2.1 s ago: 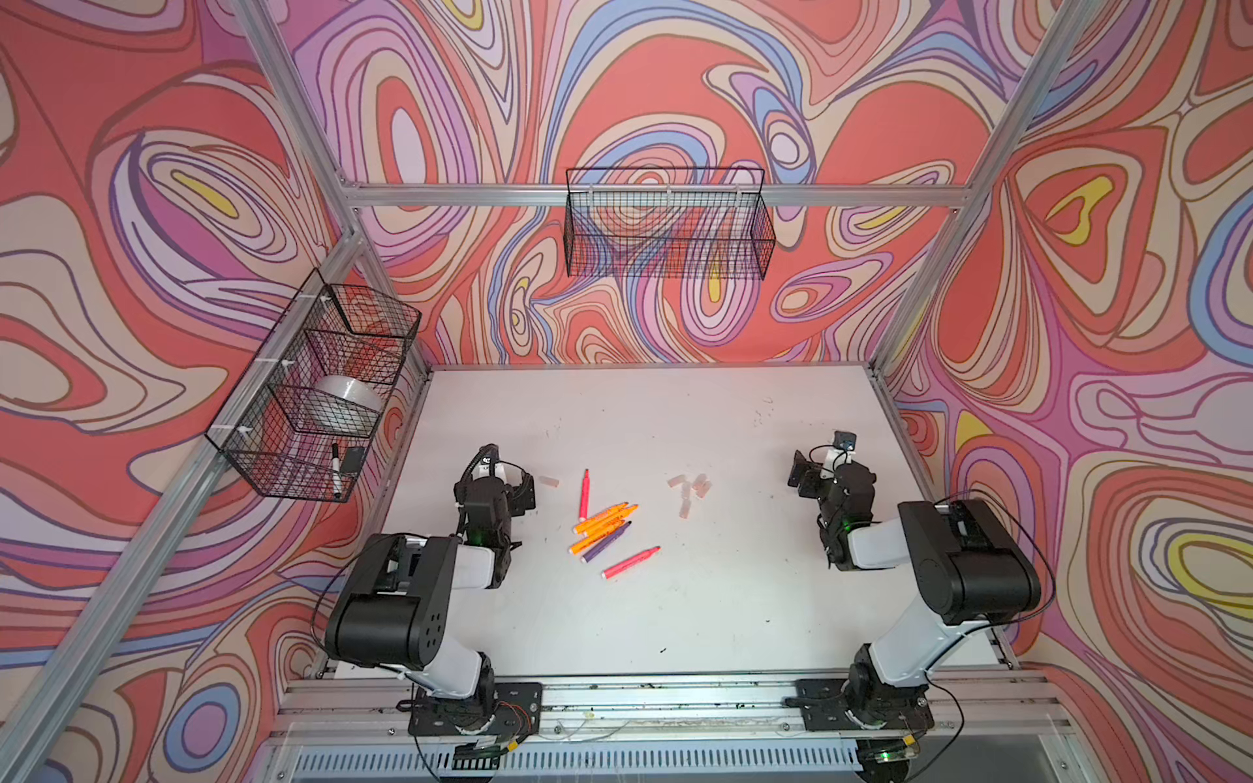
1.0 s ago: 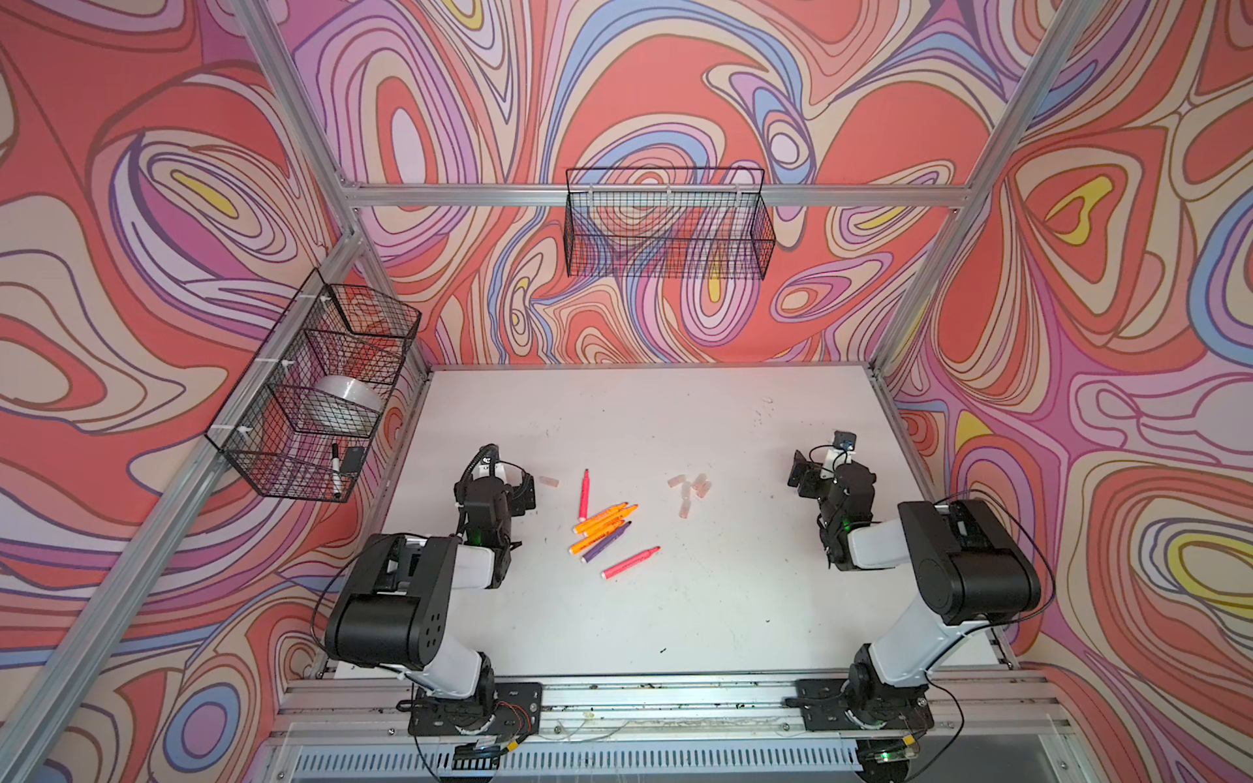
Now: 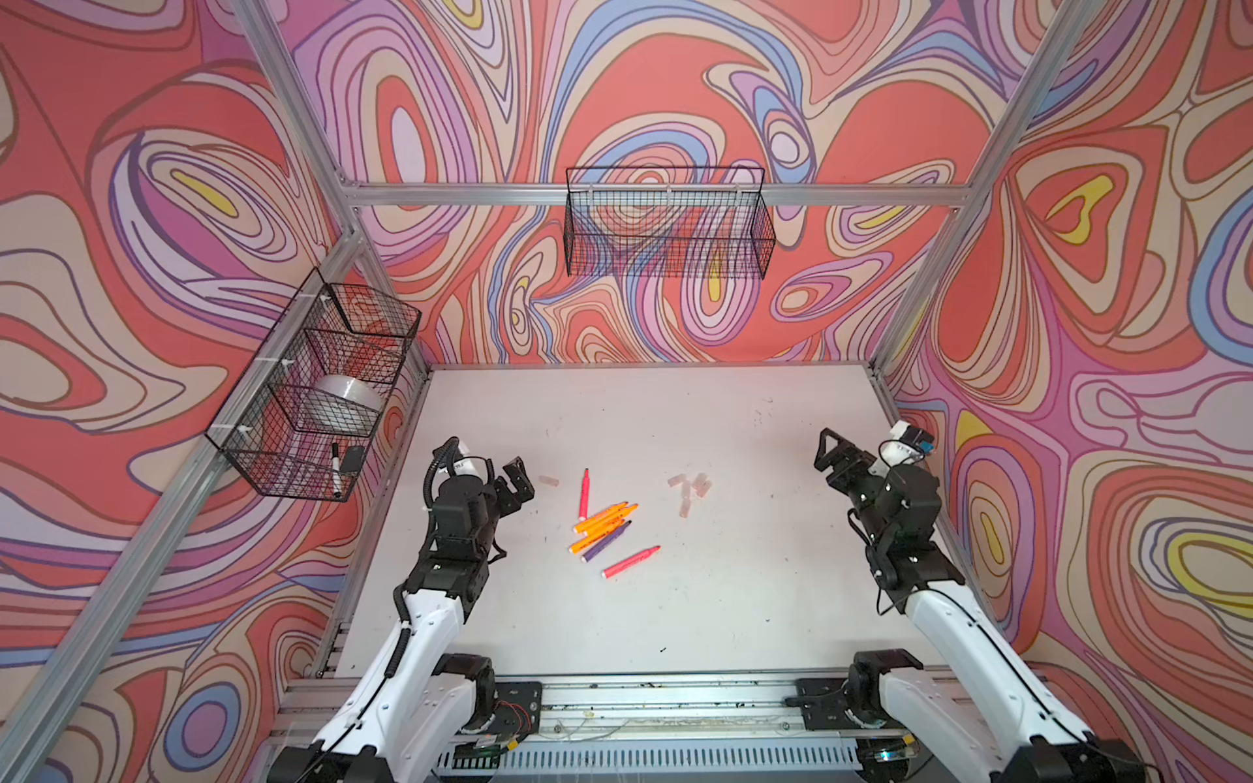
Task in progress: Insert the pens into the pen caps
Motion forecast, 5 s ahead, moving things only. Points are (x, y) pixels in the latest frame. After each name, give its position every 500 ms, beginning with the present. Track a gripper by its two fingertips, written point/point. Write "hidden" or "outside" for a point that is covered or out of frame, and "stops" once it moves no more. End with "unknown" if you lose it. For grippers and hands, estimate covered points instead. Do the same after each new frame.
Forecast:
pink pen: (632, 562) (632, 562) (632, 562) (632, 562) (632, 562) hidden hidden hidden hidden (651, 502) (649, 510)
robot's left gripper: (475, 481)/(519, 461) (502, 497)/(537, 479) (586, 514)/(619, 519) (624, 541)/(651, 554) (618, 555)/(643, 568) (624, 560)/(642, 570) (637, 562)/(646, 567) (638, 565)/(643, 568) (631, 528)/(636, 530) (649, 502)/(654, 504) (646, 517)/(651, 519)
robot's right gripper: (825, 431)/(860, 453) (799, 446)/(835, 465) (808, 452)/(843, 475) (799, 453)/(834, 474) (794, 452)/(828, 473) (792, 453)/(826, 474) (792, 453)/(826, 473) (791, 453)/(826, 473) (728, 461)/(760, 471) (668, 493)/(697, 486) (658, 498)/(671, 496)

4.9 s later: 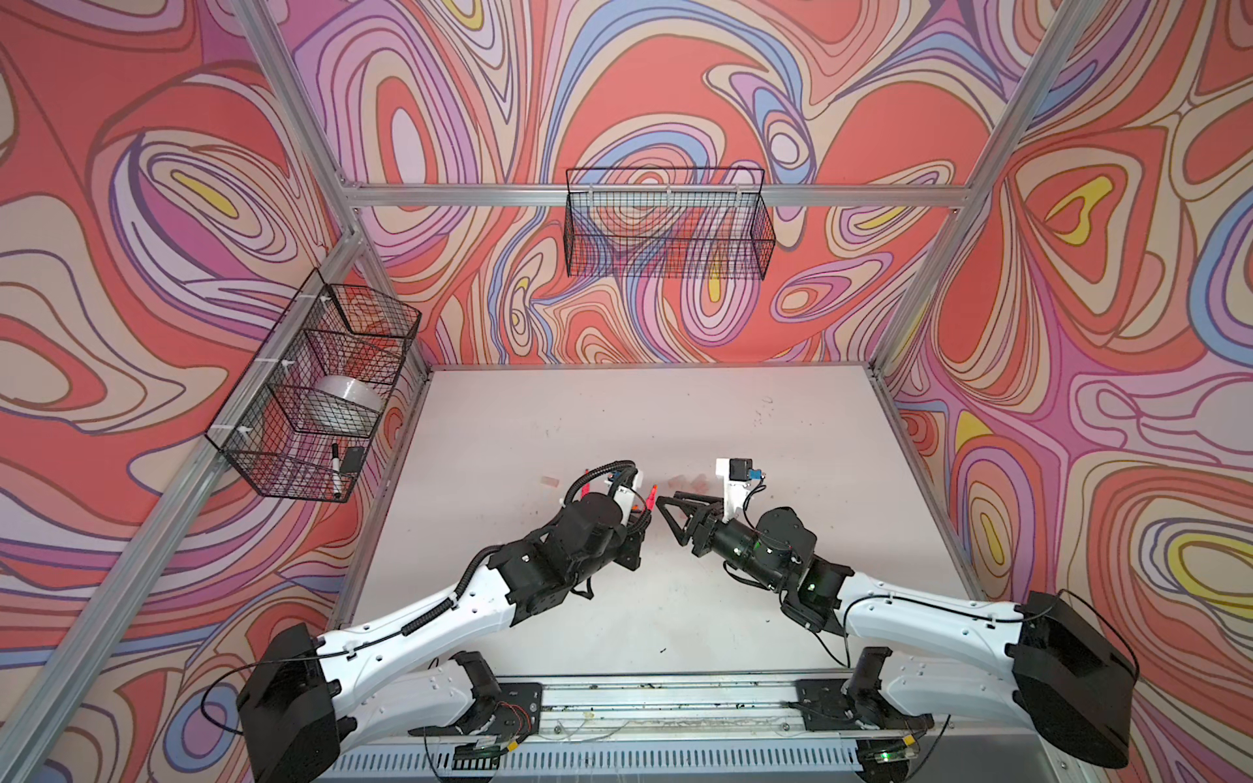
robot's right gripper: (658, 500)/(673, 496) (653, 499)/(664, 499) (647, 498)/(652, 498) (649, 496)/(651, 496) (641, 499)/(643, 499) (641, 500)/(643, 500) (642, 500)/(644, 499) (639, 500)/(648, 500) (667, 496)/(696, 498) (688, 486)/(714, 491) (680, 505)/(702, 507)

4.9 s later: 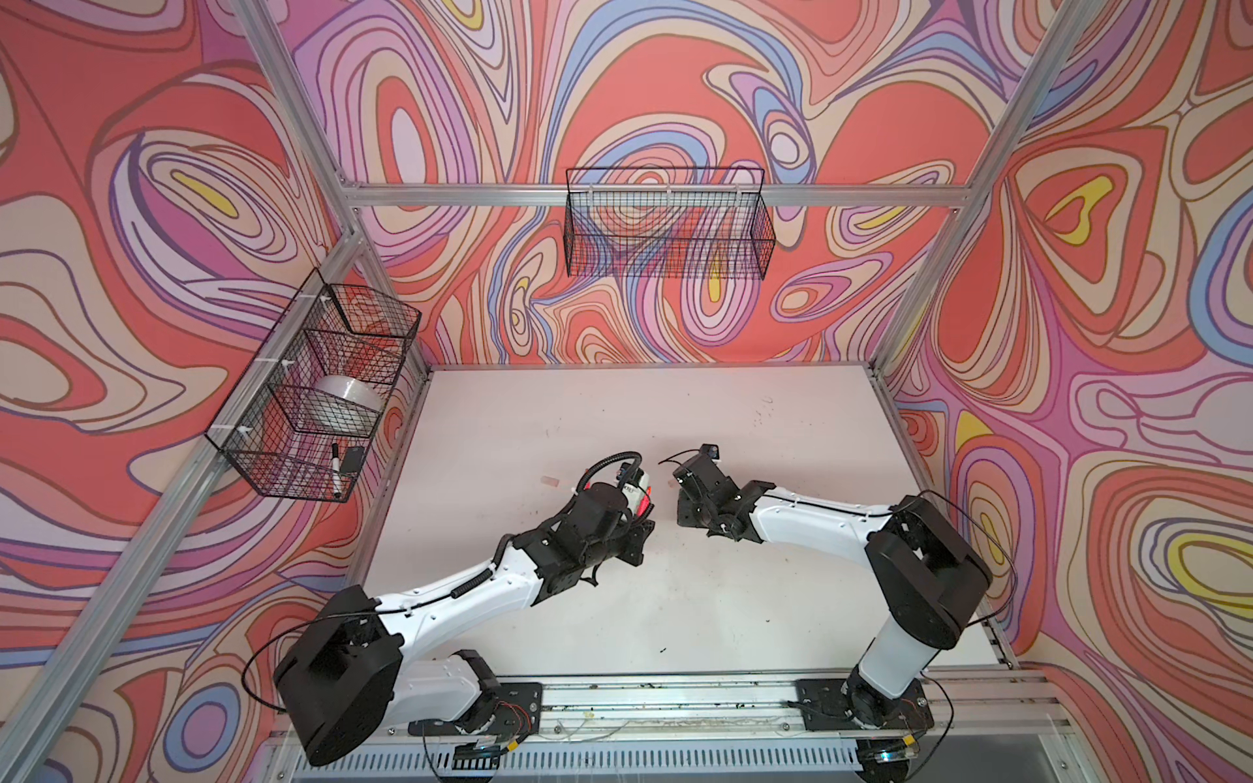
translucent pink pen cap: hidden hidden hidden hidden hidden hidden (682, 471) (666, 474) (662, 483) (657, 491) (652, 500)
robot's right gripper: (681, 505)/(704, 507) (676, 505)/(693, 505) (684, 507)/(694, 507) (684, 506)/(692, 505) (686, 505)/(691, 505) (702, 477)/(707, 478) (680, 459)/(683, 459) (667, 472)/(669, 472) (665, 476)/(667, 476) (661, 486)/(663, 487) (653, 493)/(655, 493)

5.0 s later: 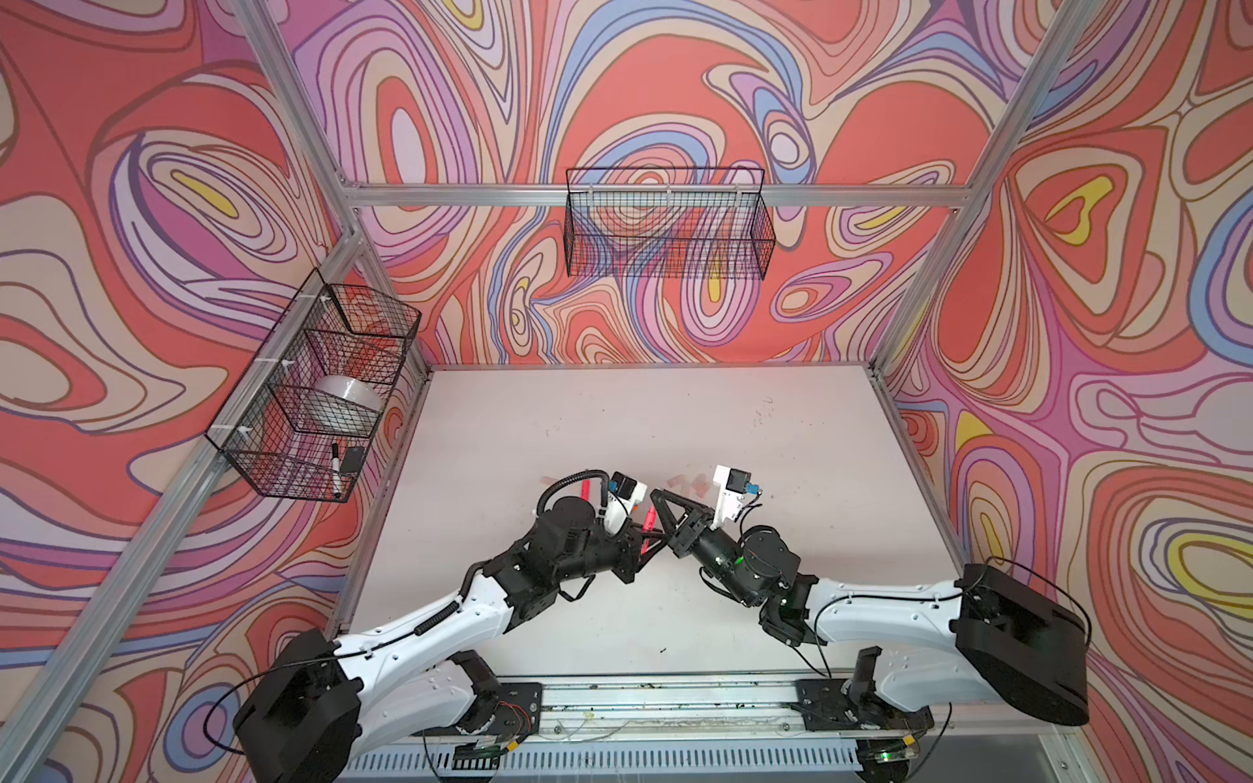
robot's right gripper: (653, 493)/(656, 493) (648, 504)/(656, 502) (659, 502)/(676, 498) (671, 465)/(686, 464) (658, 470)/(669, 469) (652, 469)/(661, 468) (649, 471)/(656, 470) (647, 476)/(651, 475) (646, 482)/(649, 482) (647, 483)/(650, 483) (661, 481)/(663, 480)

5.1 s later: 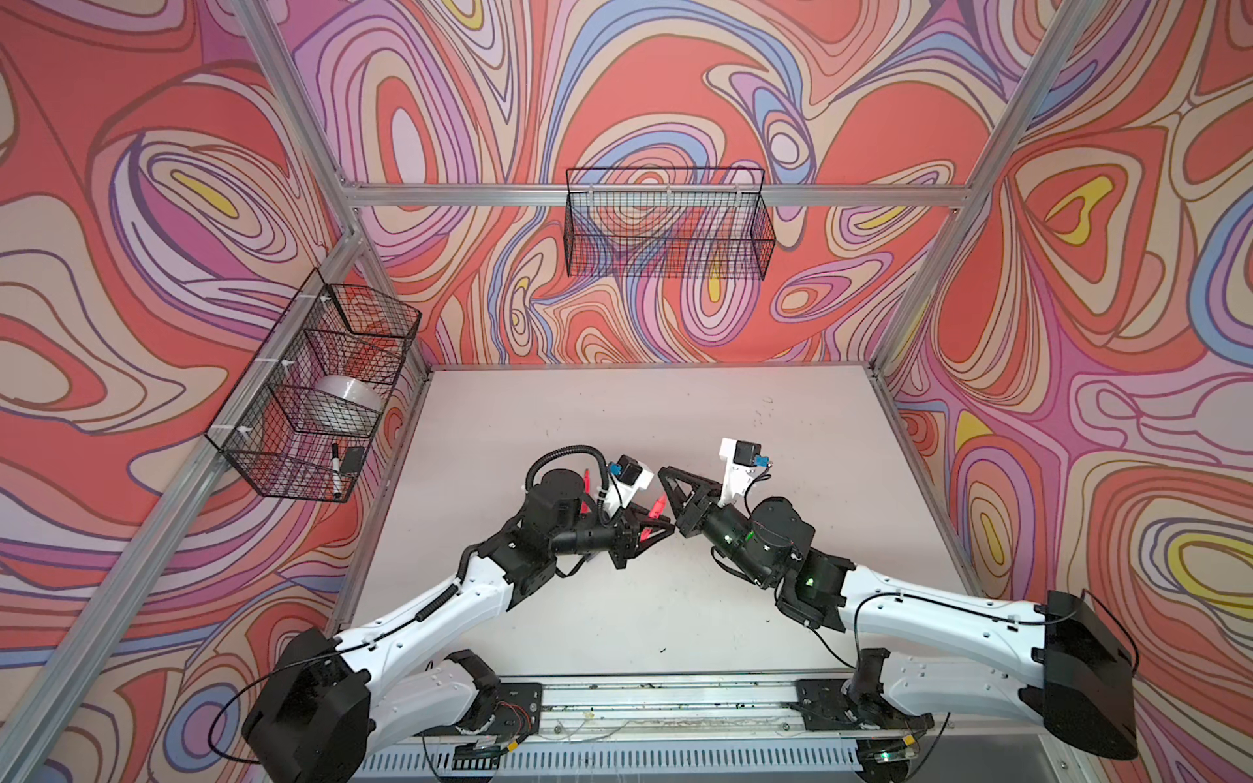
pink pen: (650, 521) (629, 502) (605, 491) (582, 480) hidden hidden hidden hidden (562, 464) stops
translucent pink pen cap: (660, 503) (640, 487) hidden hidden hidden hidden hidden hidden hidden hidden hidden
robot's left gripper: (668, 520)/(671, 524) (641, 501)/(646, 505) (619, 483)/(624, 486) (582, 489)/(589, 489) (569, 453)/(575, 452) (575, 450)/(580, 449) (565, 455)/(571, 454) (559, 463)/(568, 461) (557, 463)/(570, 460) (554, 457)/(573, 454) (578, 503)/(598, 504)
robot's right gripper: (660, 475)/(662, 475) (635, 462)/(638, 463) (625, 493)/(640, 492) (683, 475)/(717, 479) (764, 459)/(802, 474) (794, 466)/(831, 481) stops

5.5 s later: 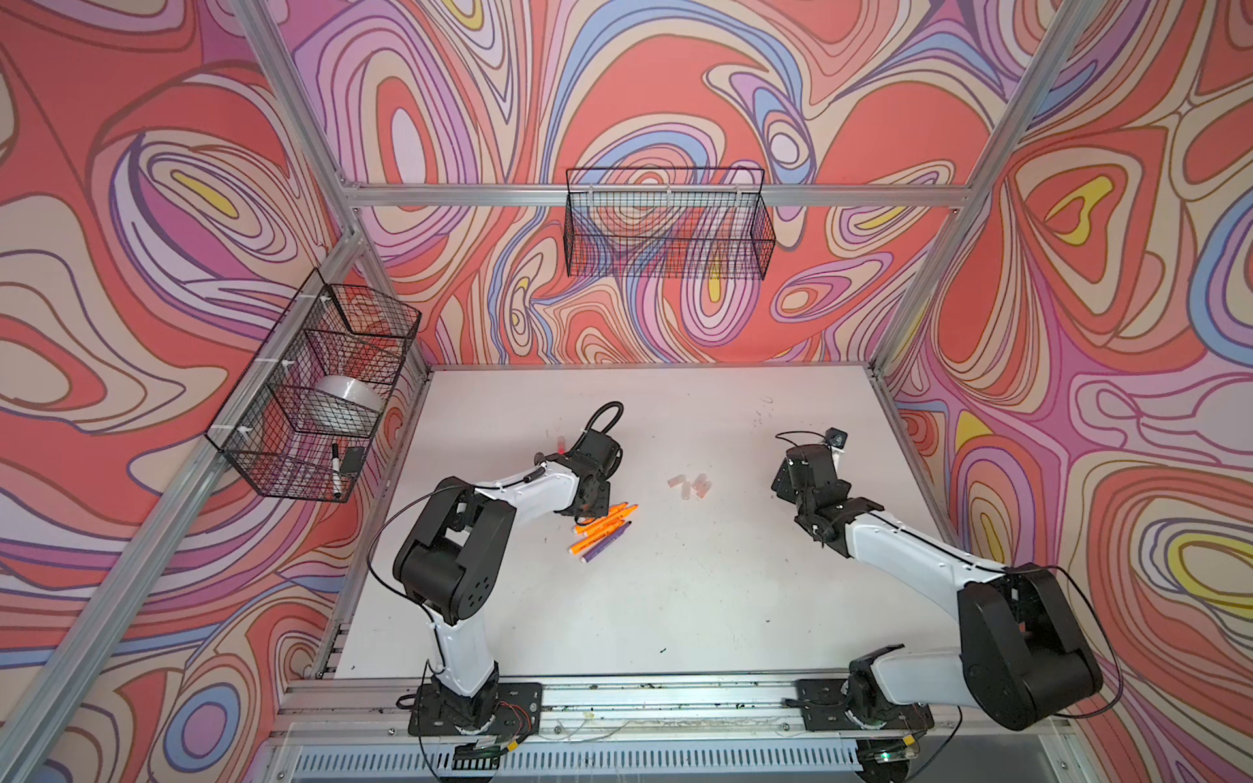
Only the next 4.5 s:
robot's left gripper: (577, 504)/(593, 505) (579, 502)/(591, 503) (584, 502)/(588, 502) (594, 483)/(598, 484) (602, 494)/(605, 495) (609, 494)/(613, 495) (608, 493)/(615, 496) (605, 497)/(616, 501) (600, 502)/(612, 505) (591, 502)/(609, 507)
robot's right gripper: (788, 468)/(825, 483) (788, 468)/(825, 483) (785, 466)/(820, 480) (664, 471)/(689, 476) (610, 466)/(629, 470) (597, 471)/(605, 472) (601, 472)/(604, 472) (584, 471)/(587, 471) stops

